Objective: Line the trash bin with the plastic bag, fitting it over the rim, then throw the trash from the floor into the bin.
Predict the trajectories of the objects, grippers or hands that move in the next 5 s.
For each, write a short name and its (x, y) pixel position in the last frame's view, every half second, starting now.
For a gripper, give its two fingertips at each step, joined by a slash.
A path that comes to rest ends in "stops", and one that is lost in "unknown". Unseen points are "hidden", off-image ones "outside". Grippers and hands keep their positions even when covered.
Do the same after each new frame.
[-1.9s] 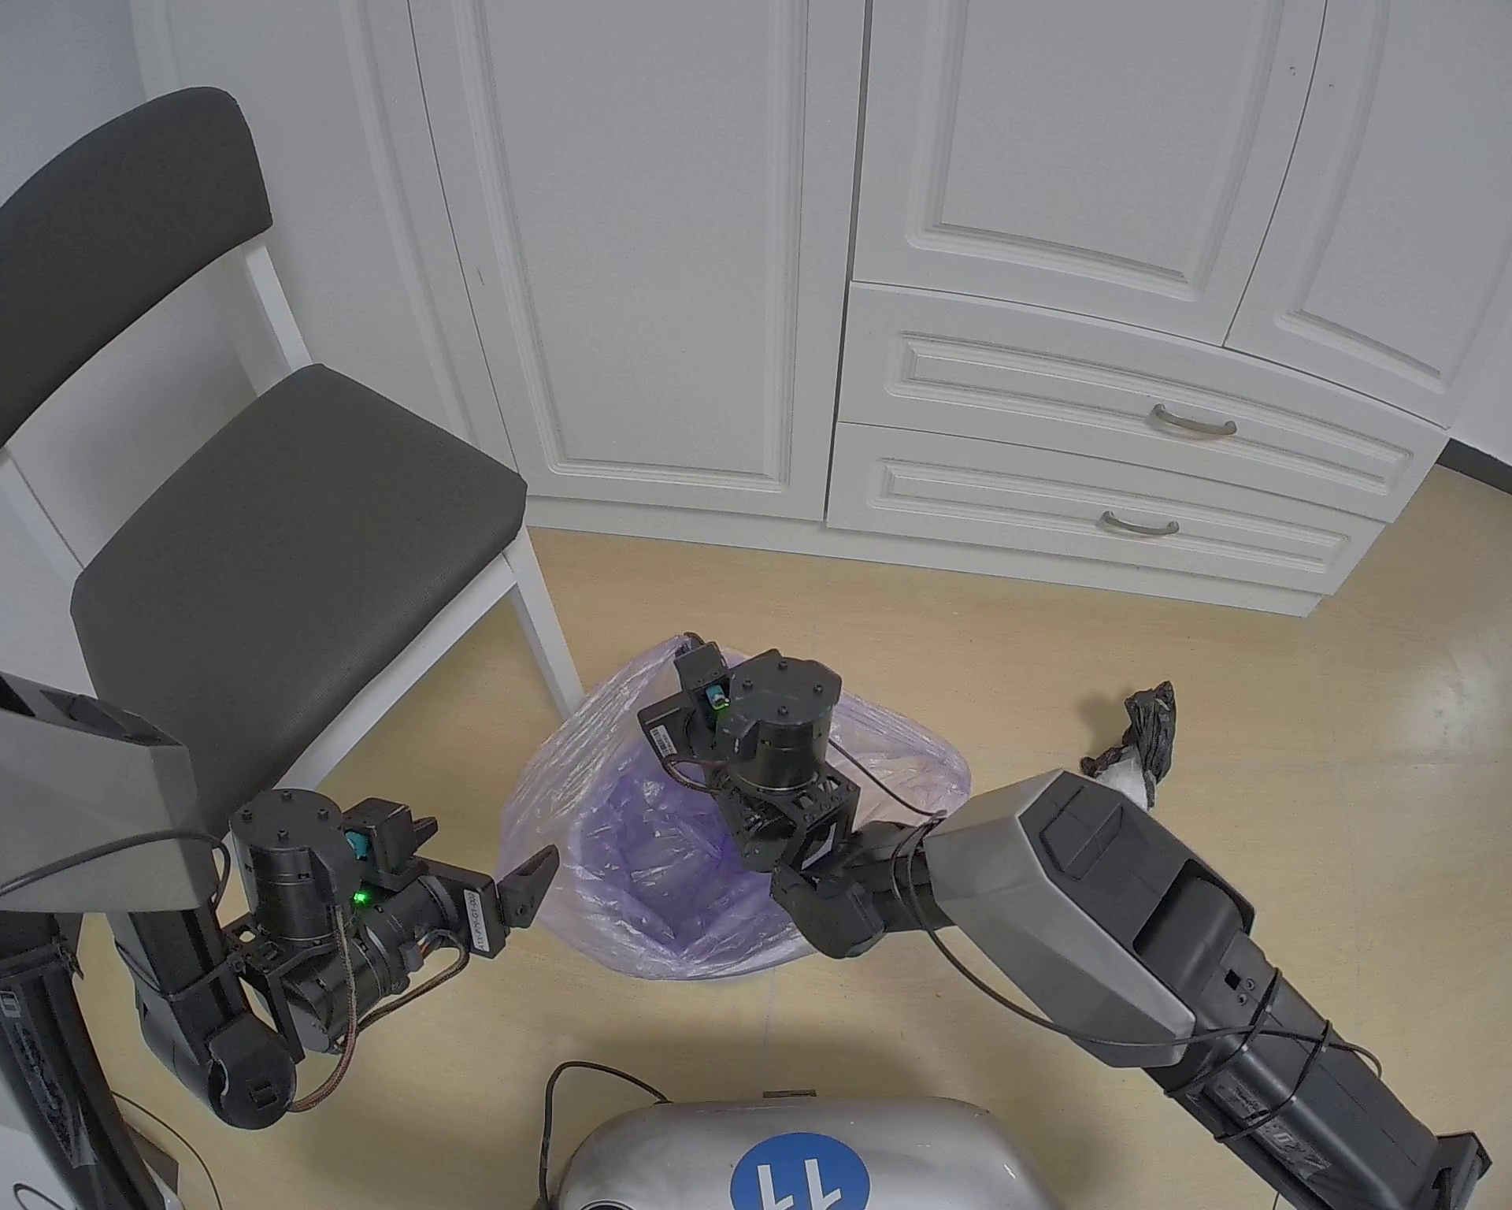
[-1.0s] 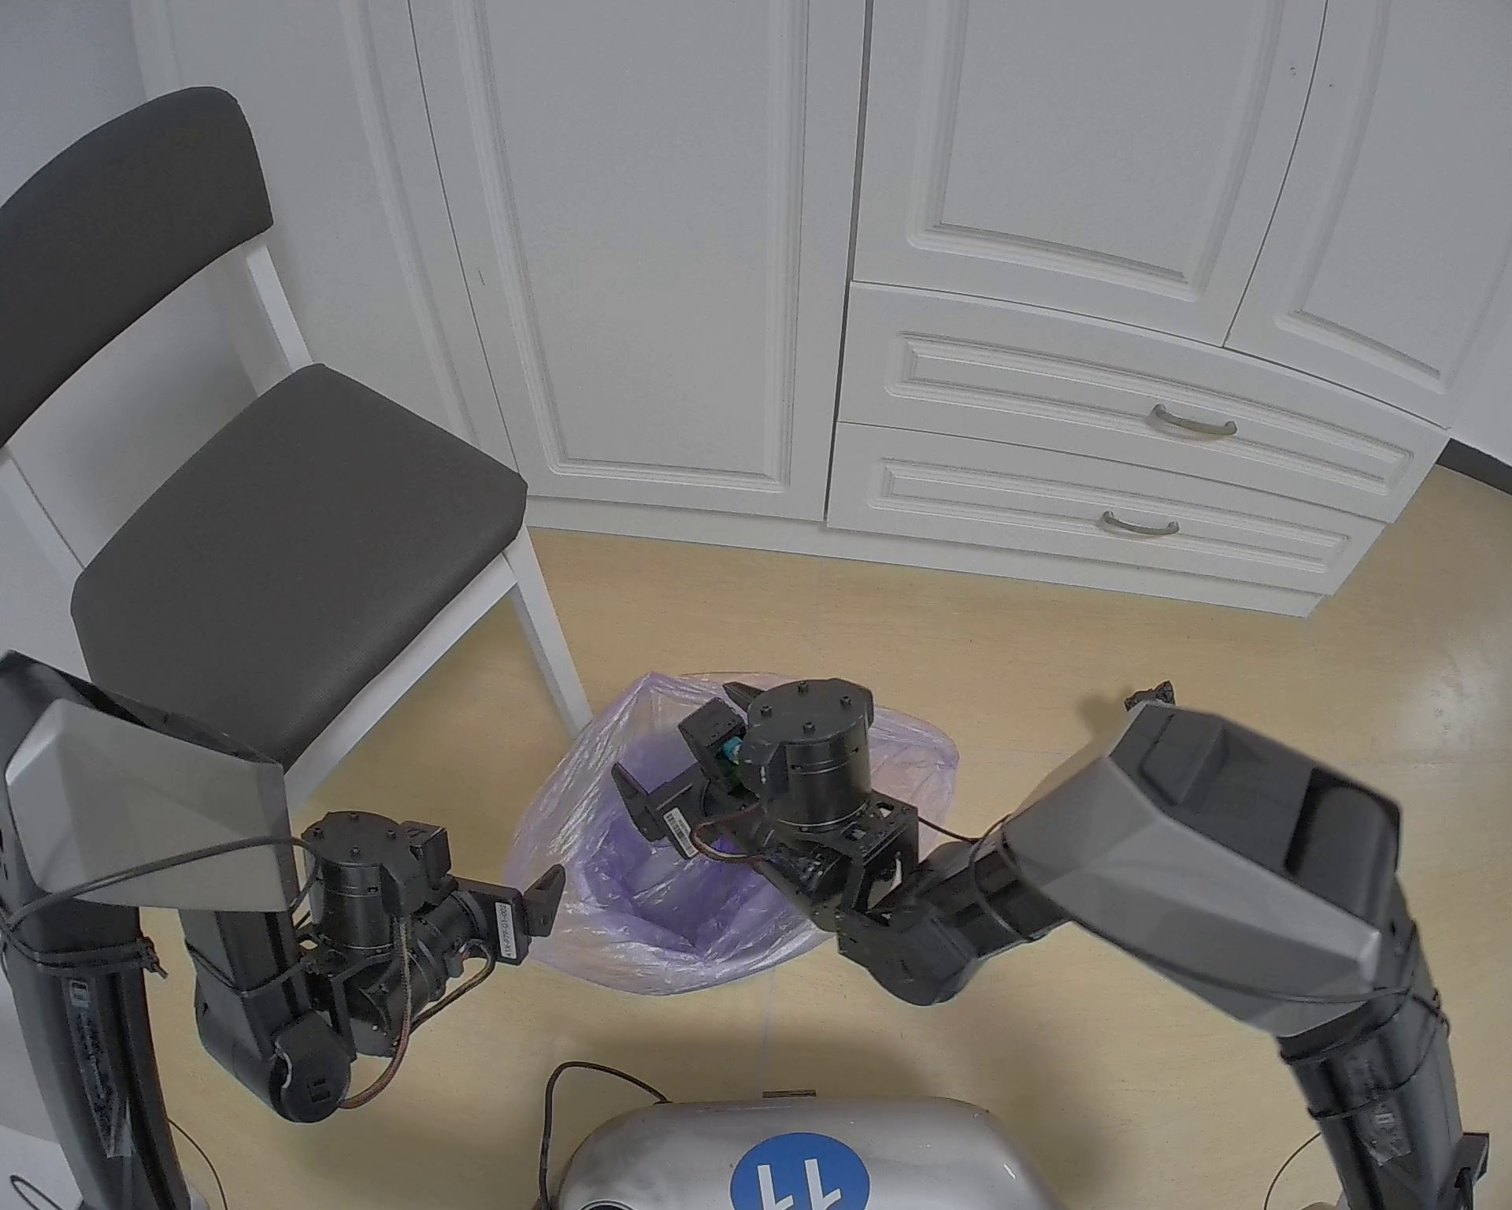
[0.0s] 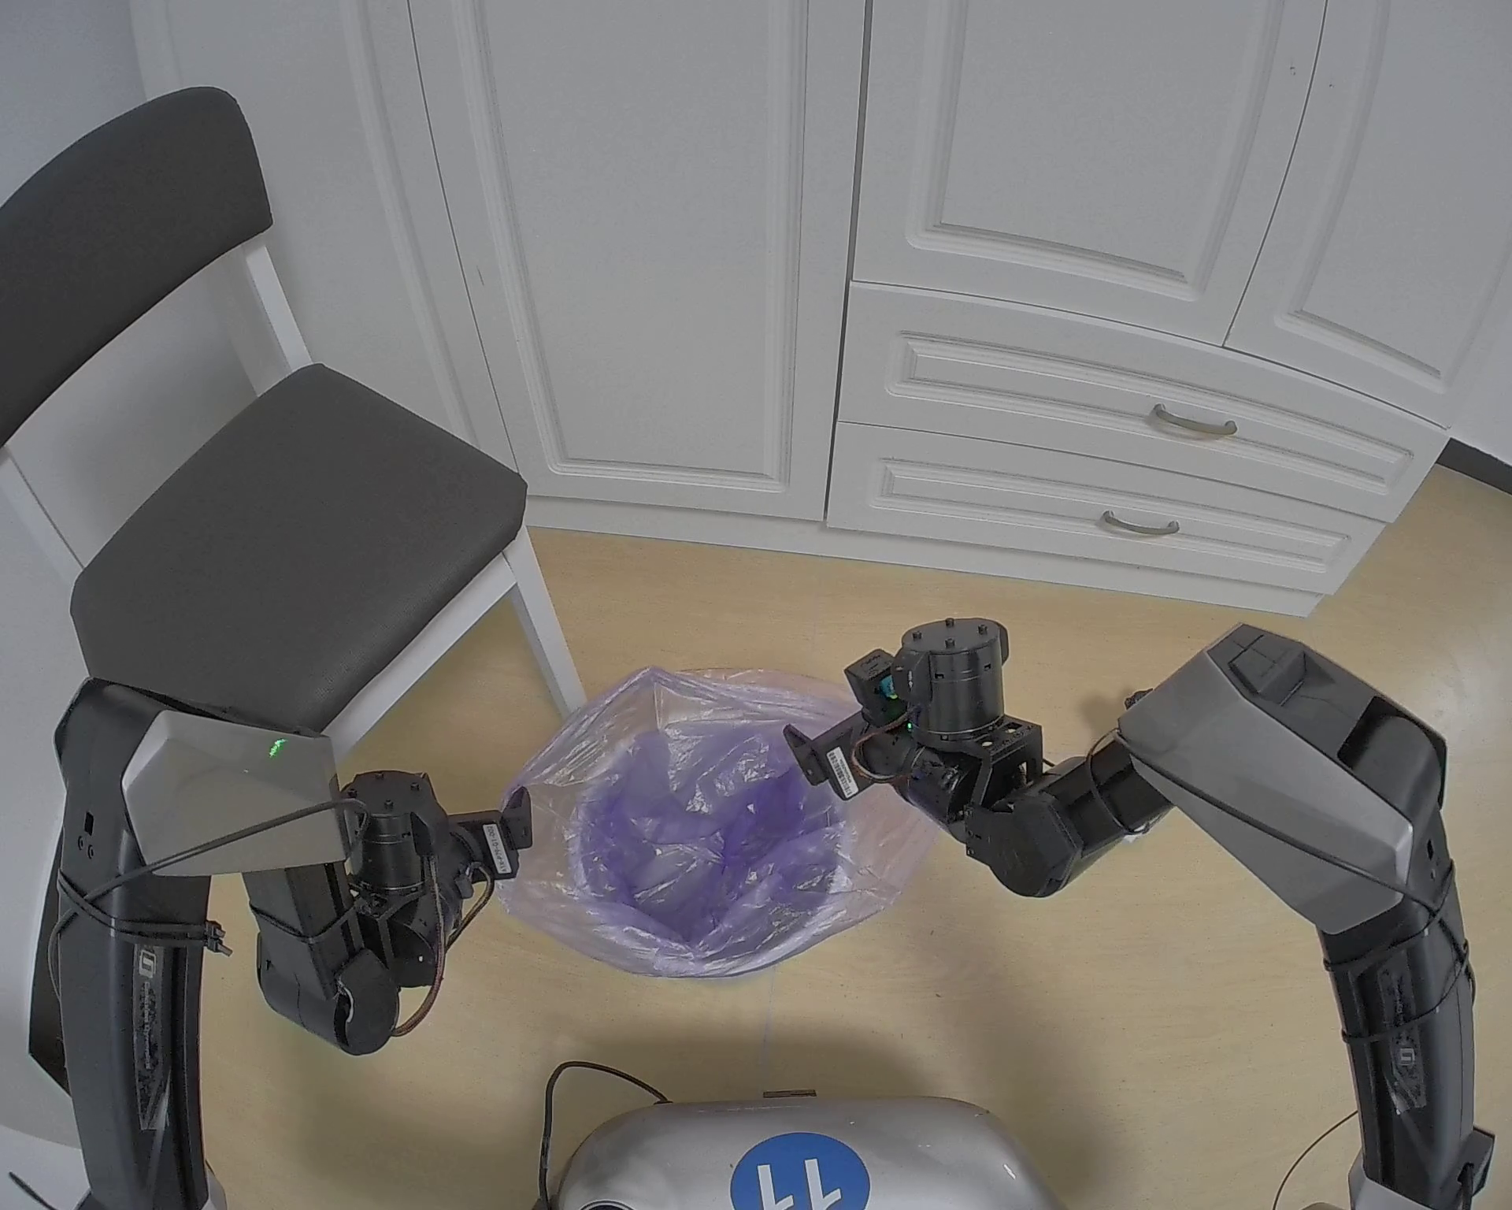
purple plastic bag: (714, 820) (710, 827) (707, 834) (705, 837) (709, 831) (711, 834) (708, 843) (704, 852) (706, 860) stops
robot's left gripper: (418, 805)/(520, 792) (417, 787)/(516, 765) (412, 801)/(506, 776) (418, 822)/(512, 799) (418, 800)/(516, 775) (408, 798)/(504, 771) (411, 808)/(504, 781) (413, 851)/(505, 831) (407, 847)/(505, 832) (396, 817)/(505, 815) (366, 761)/(482, 768)
robot's right gripper: (794, 728)/(890, 669) (776, 654)/(875, 618) (776, 701)/(870, 673) (770, 700)/(864, 678) (772, 667)/(870, 645) (803, 722)/(896, 693) (862, 738)/(951, 712) (875, 762)/(960, 742) (889, 765)/(976, 742) (801, 785)/(898, 727) (742, 946)/(801, 837)

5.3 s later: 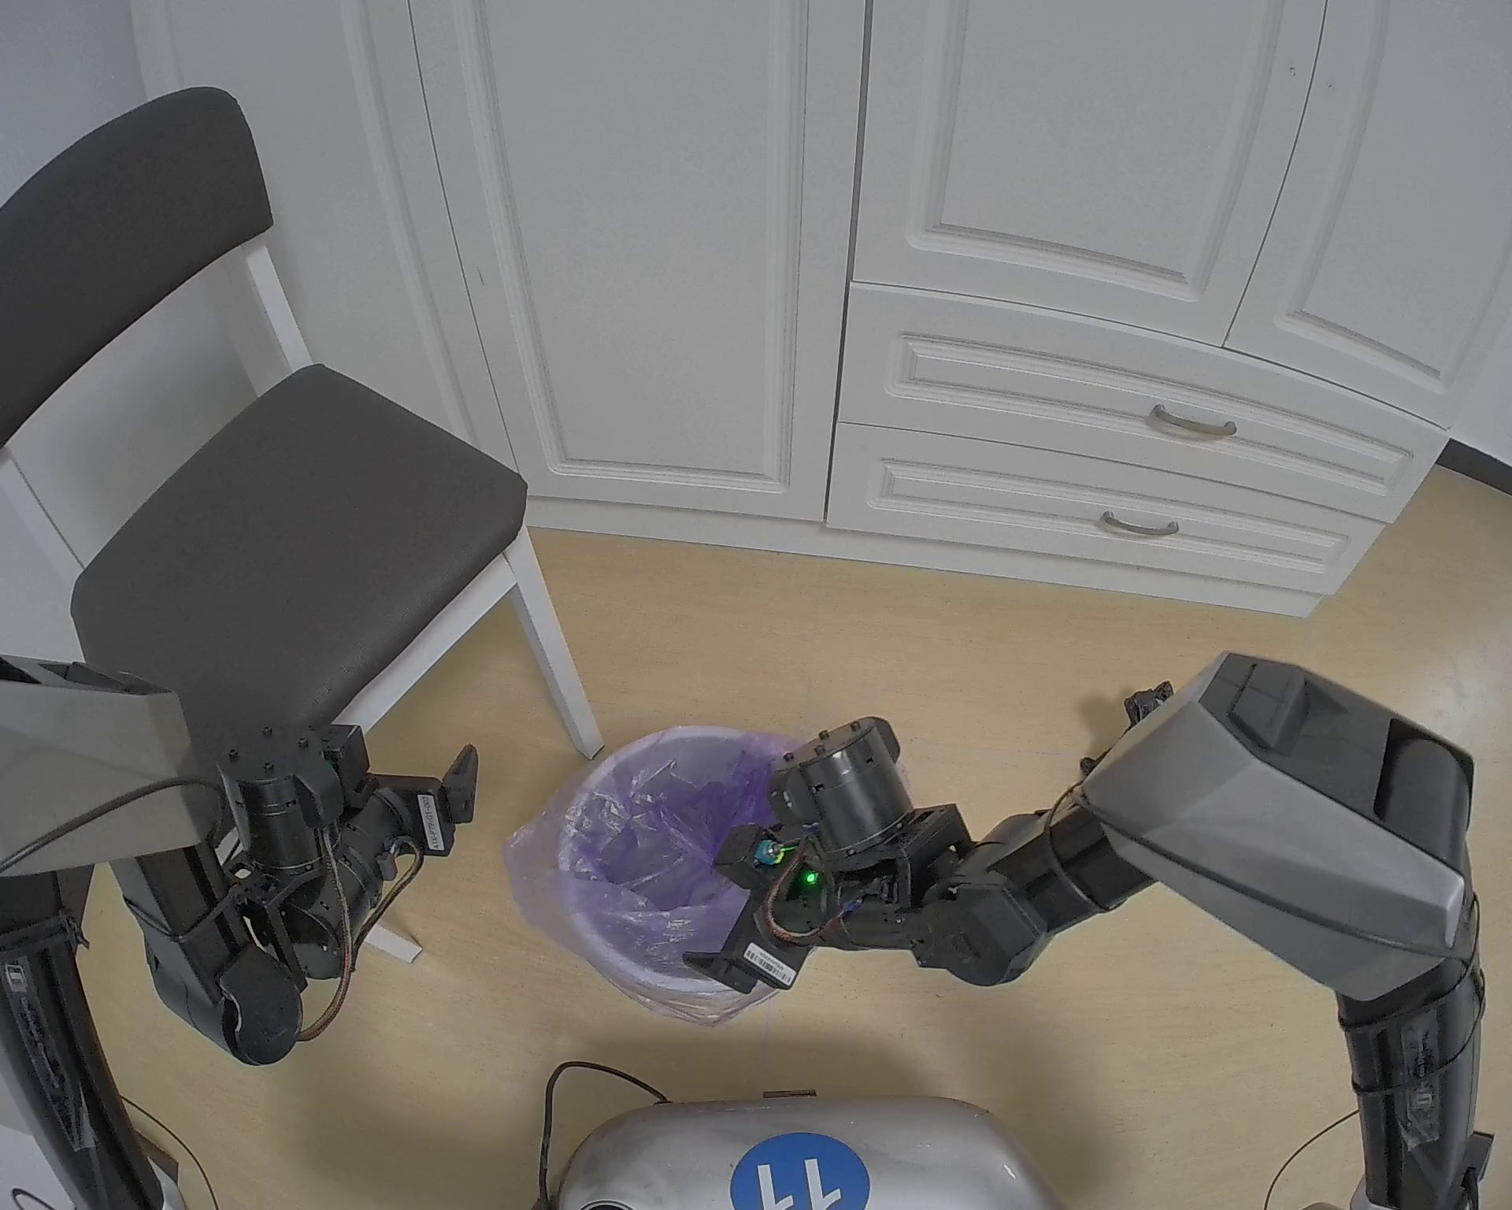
purple plastic bag: (704, 865) (704, 865) (703, 884) (702, 893) (700, 880) (703, 853) (708, 832) (718, 832) (730, 834) stops
round trash bin: (704, 853) (704, 853) (704, 853) (704, 853) (705, 850) (711, 828) (717, 811) stops
robot's right gripper: (697, 954)/(754, 847) (680, 961)/(706, 907) (679, 1022)/(681, 1016) (677, 1047)/(678, 1042) (708, 1008)/(710, 1002) (741, 970)/(744, 965) (799, 926)/(802, 921) (827, 926)/(831, 922) (807, 963)/(873, 873) (840, 889)/(921, 788) (772, 771)/(871, 698)

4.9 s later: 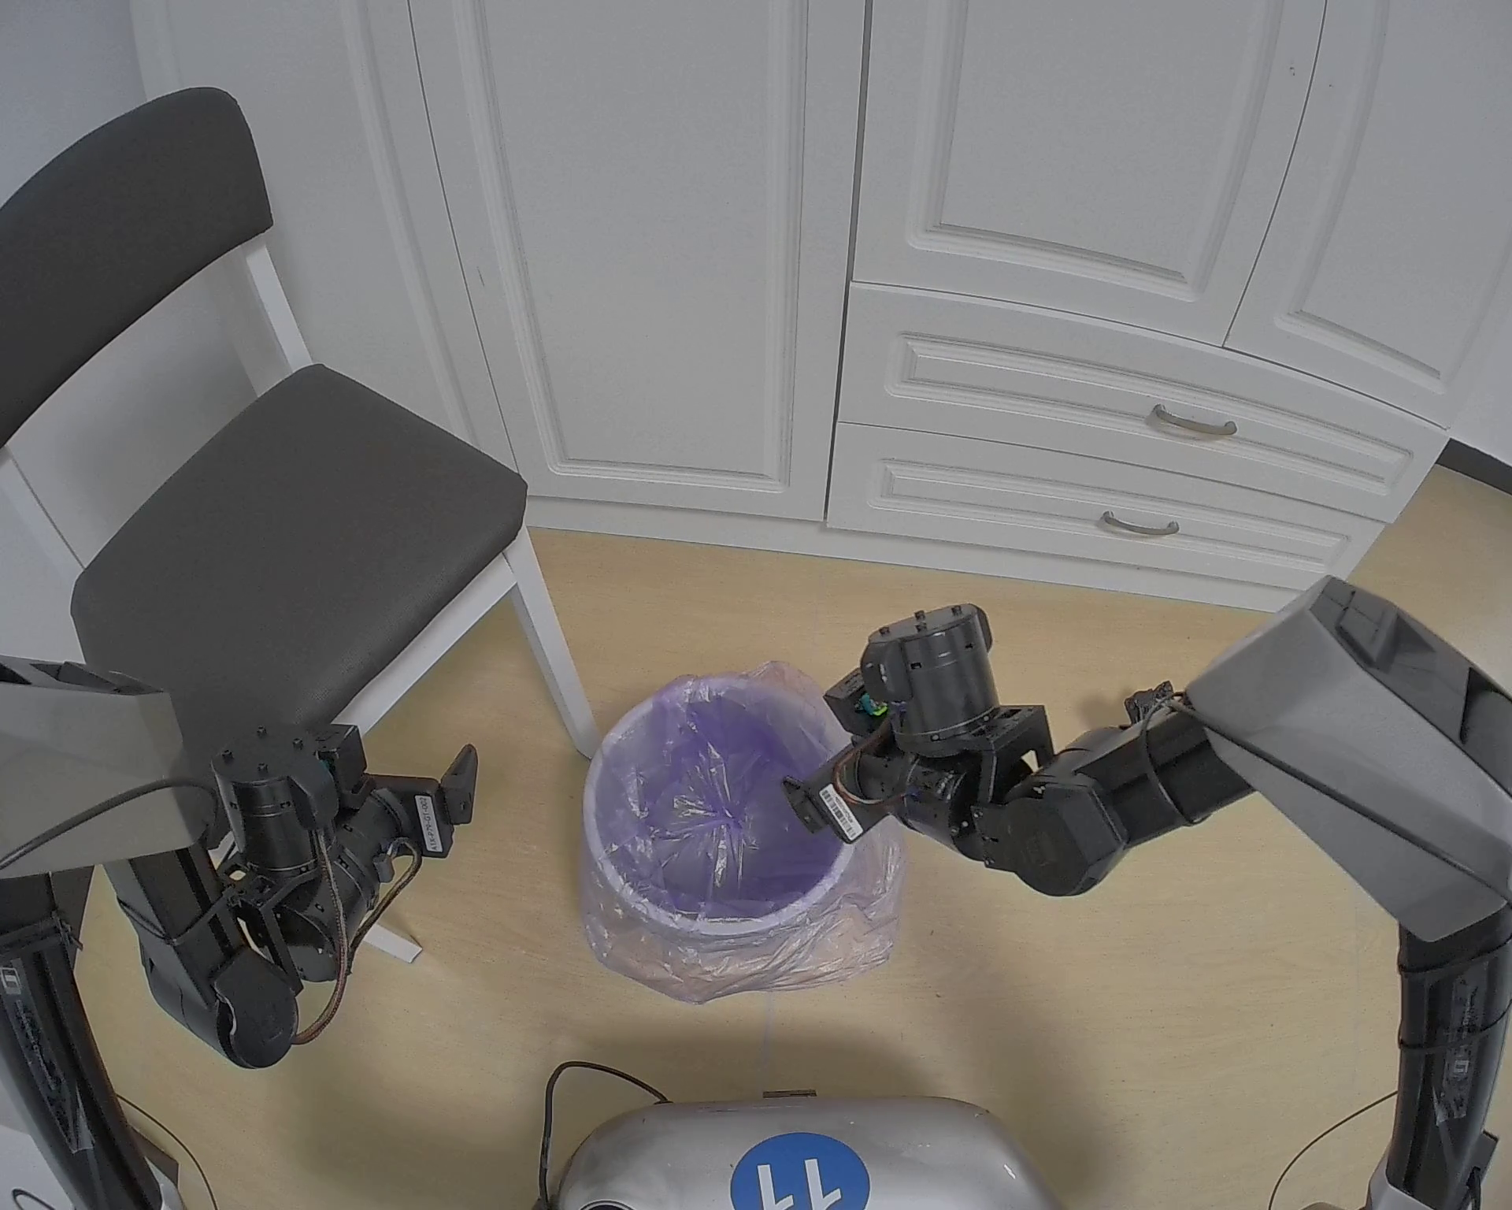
robot's left gripper: (351, 747)/(468, 752) (366, 758)/(483, 766) (358, 746)/(475, 752) (355, 743)/(472, 749) (355, 742)/(472, 747) (357, 744)/(474, 750) (358, 746)/(475, 751) (357, 744)/(474, 750) (359, 747)/(475, 753) (383, 776)/(499, 786) (439, 799)/(549, 818)
robot's right gripper: (792, 783)/(889, 705) (676, 771)/(774, 702) (596, 807)/(689, 741) (548, 796)/(650, 737) (660, 776)/(756, 717) (681, 776)/(777, 718) (678, 784)/(772, 726) (581, 807)/(679, 751) (522, 843)/(619, 781) (565, 832)/(670, 767) (770, 808)/(888, 748)

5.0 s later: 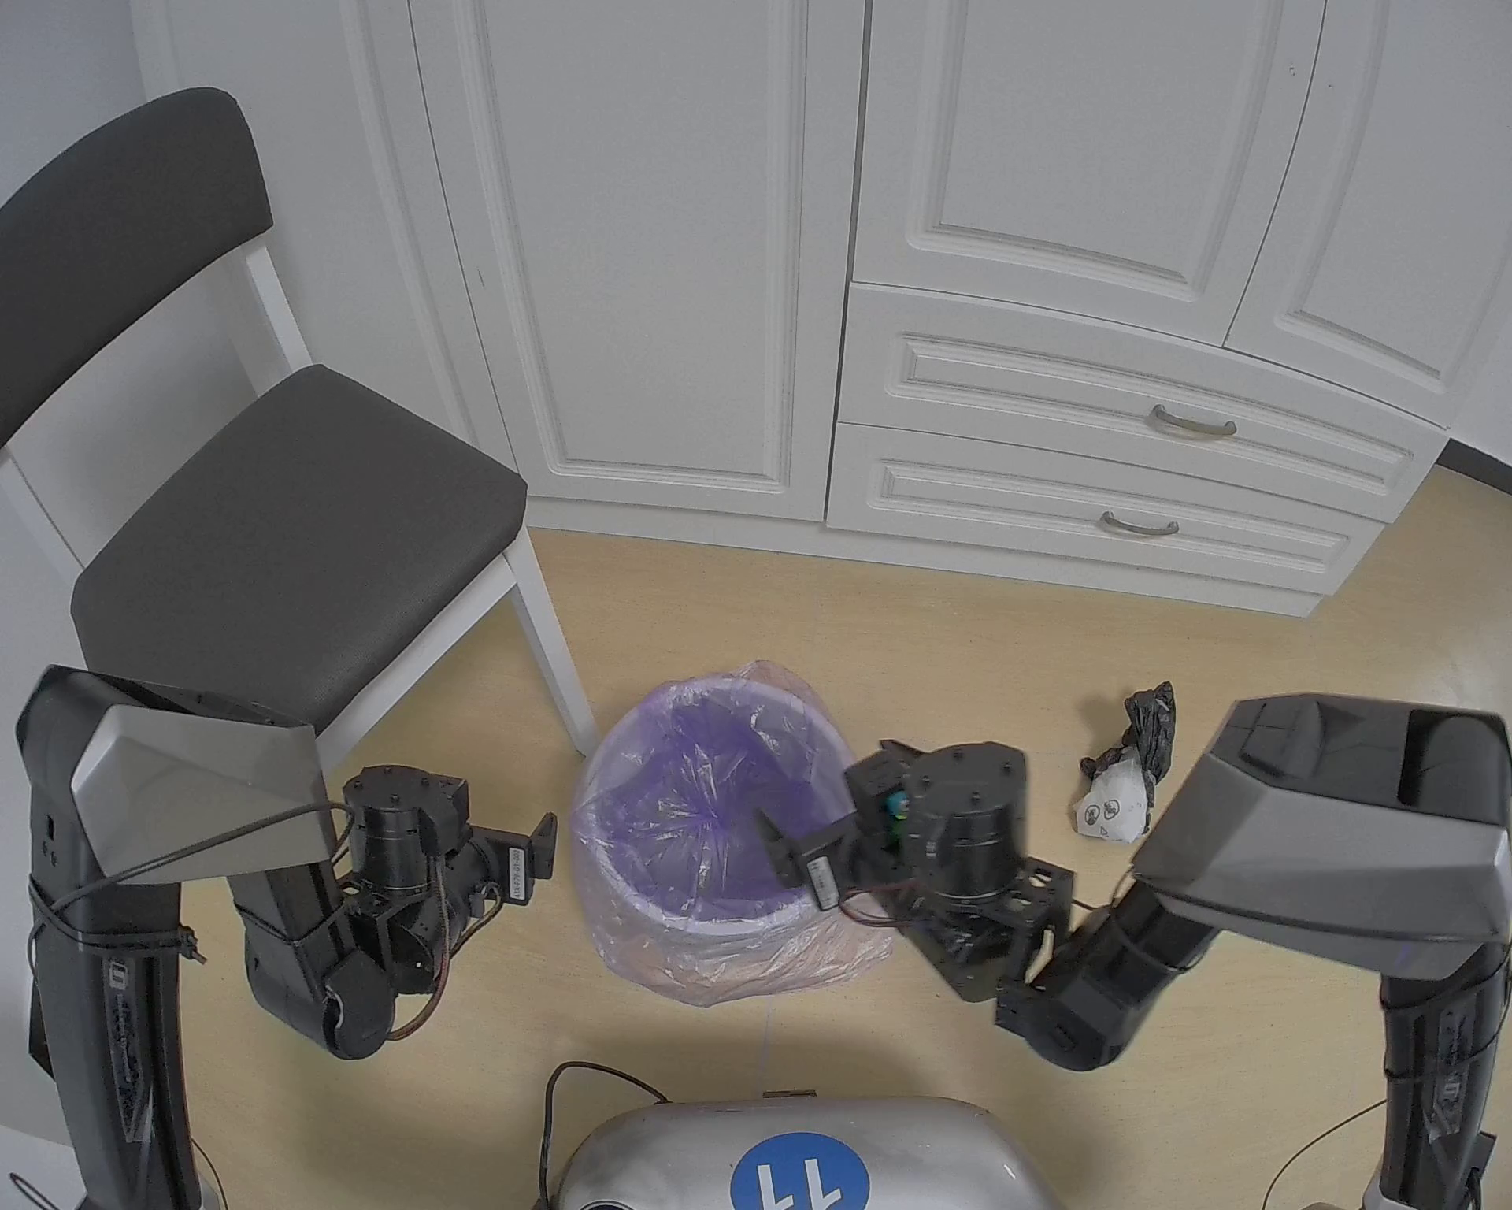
robot's left gripper: (439, 799)/(549, 818) (500, 824)/(599, 849) (484, 836)/(580, 859) (441, 892)/(546, 923) (384, 843)/(508, 874) (313, 768)/(442, 792) (299, 756)/(434, 800) (309, 788)/(444, 821) (241, 815)/(359, 809) (204, 794)/(316, 778) (215, 797)/(329, 788)
robot's right gripper: (770, 808)/(888, 748) (995, 736)/(1108, 696) (1053, 698)/(1158, 667) (1069, 762)/(1163, 735) (1110, 704)/(1202, 691) (1239, 592)/(1339, 551) (1303, 645)/(1402, 575) (1171, 708)/(1264, 613) (1001, 776)/(1080, 694) (920, 826)/(998, 767) (905, 825)/(987, 789)

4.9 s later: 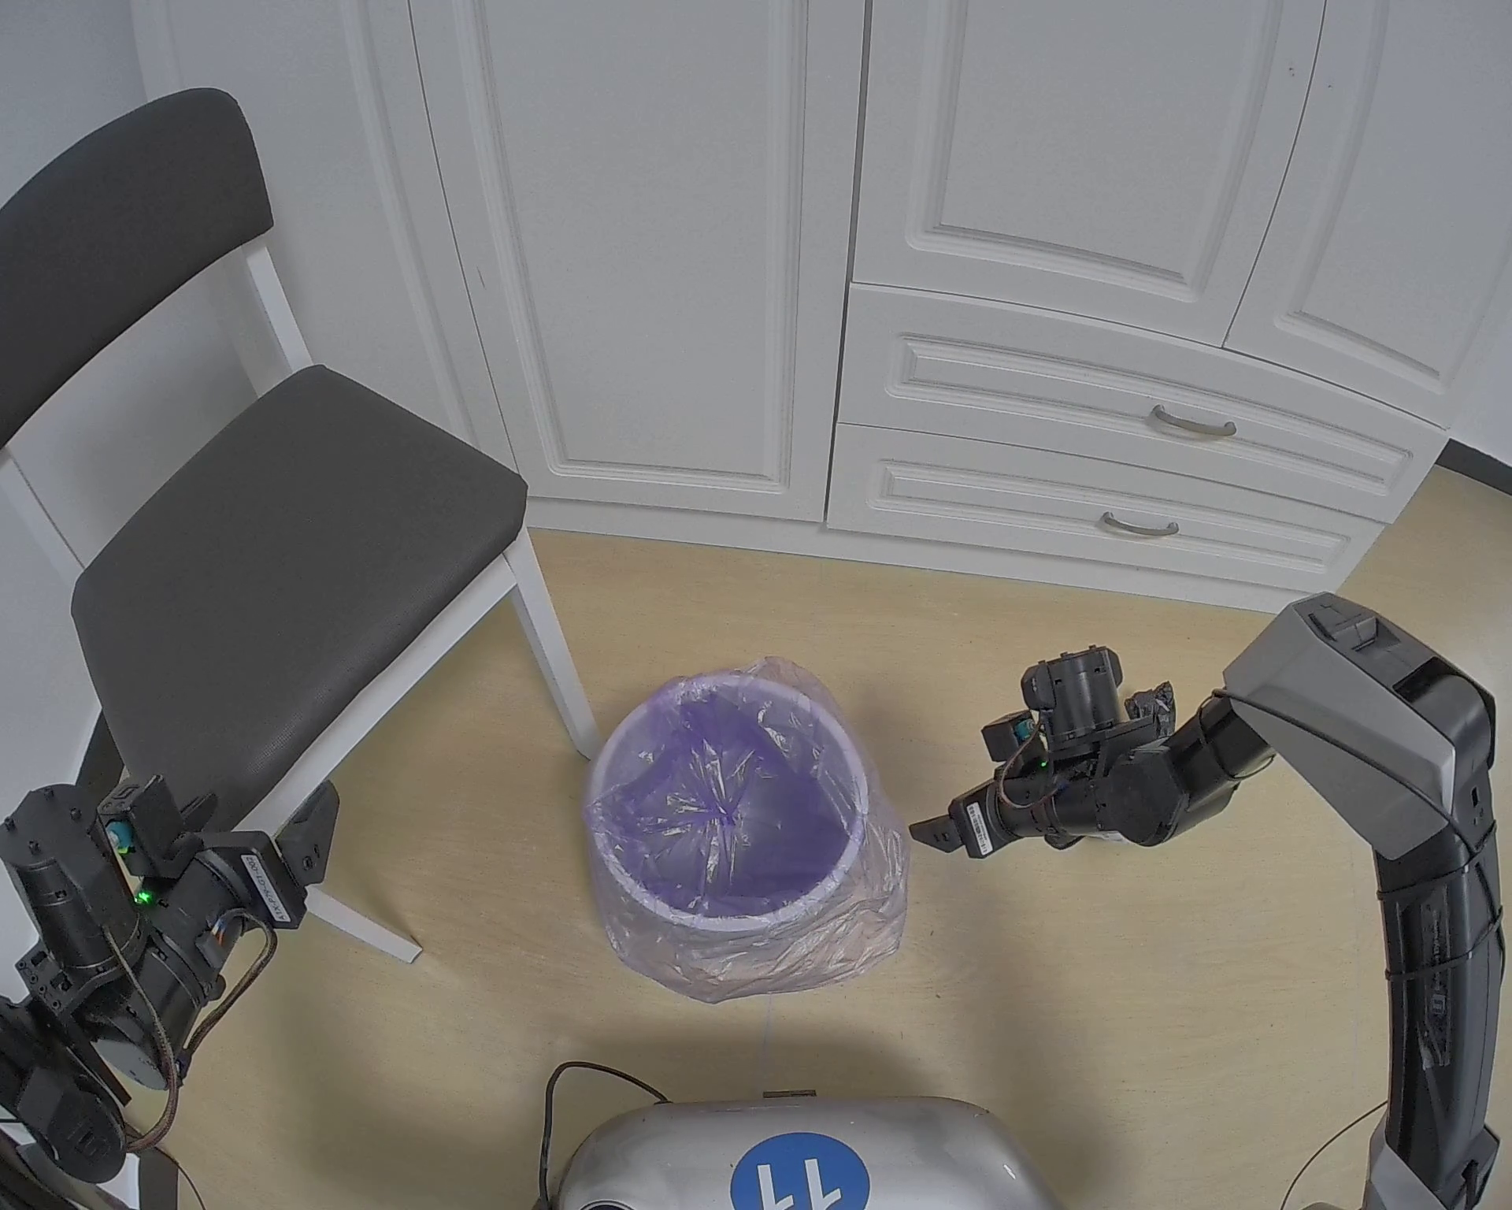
robot's left gripper: (213, 799)/(328, 790) (212, 786)/(327, 778) (214, 791)/(329, 783) (198, 788)/(312, 780) stops
robot's right gripper: (919, 829)/(999, 785) (885, 839)/(963, 811) (892, 863)/(969, 839) (896, 844)/(976, 811) (890, 875)/(968, 840) (895, 892)/(973, 864) (882, 874)/(963, 846) (880, 896)/(959, 861) (872, 879)/(955, 860) (869, 862)/(955, 857) (885, 843)/(972, 838)

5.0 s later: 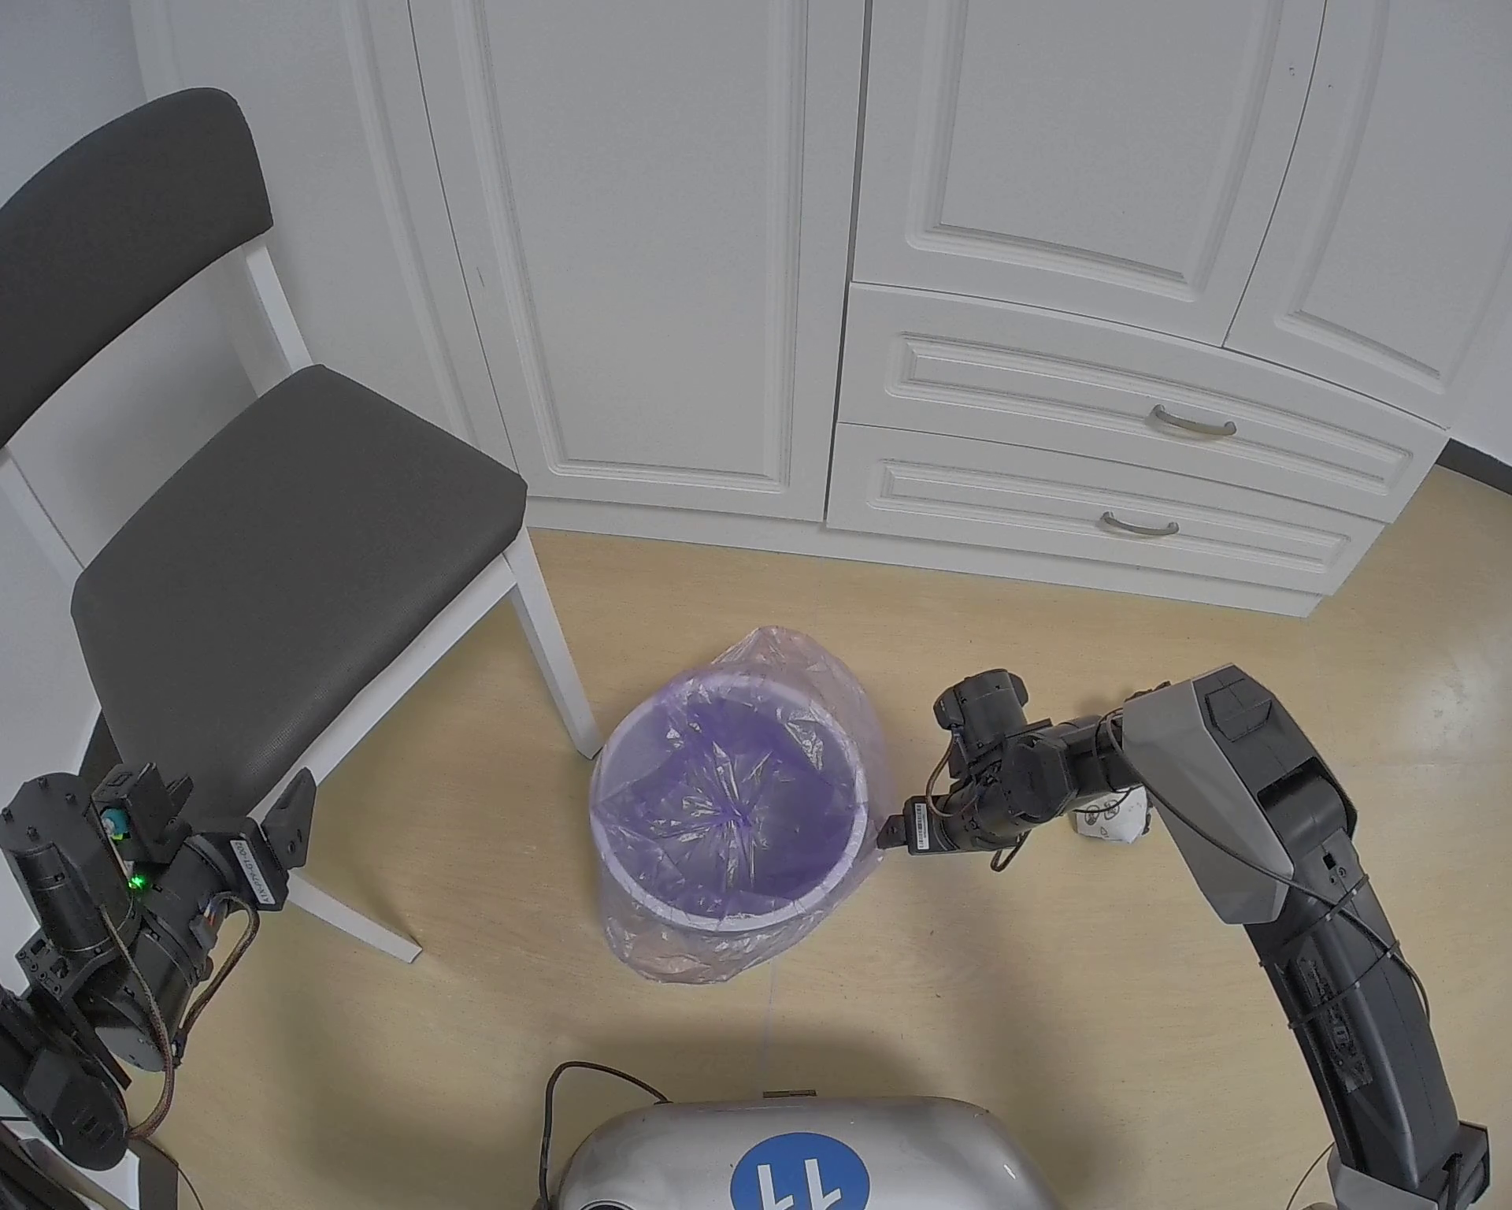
robot's left gripper: (187, 783)/(302, 776) (182, 771)/(300, 771) (208, 740)/(341, 773) (348, 758)/(480, 833) (396, 780)/(521, 843) (343, 739)/(468, 793) (329, 730)/(453, 779) (321, 724)/(444, 770) (322, 726)/(445, 773) (326, 732)/(449, 778) (332, 739)/(454, 785)
robot's right gripper: (885, 843)/(972, 838) (888, 874)/(973, 866) (939, 844)/(1020, 819) (921, 747)/(1010, 738) (846, 757)/(931, 764) (839, 799)/(923, 804) (868, 741)/(951, 753) (875, 713)/(958, 728) (879, 732)/(959, 747) (867, 762)/(947, 775) (859, 779)/(938, 791)

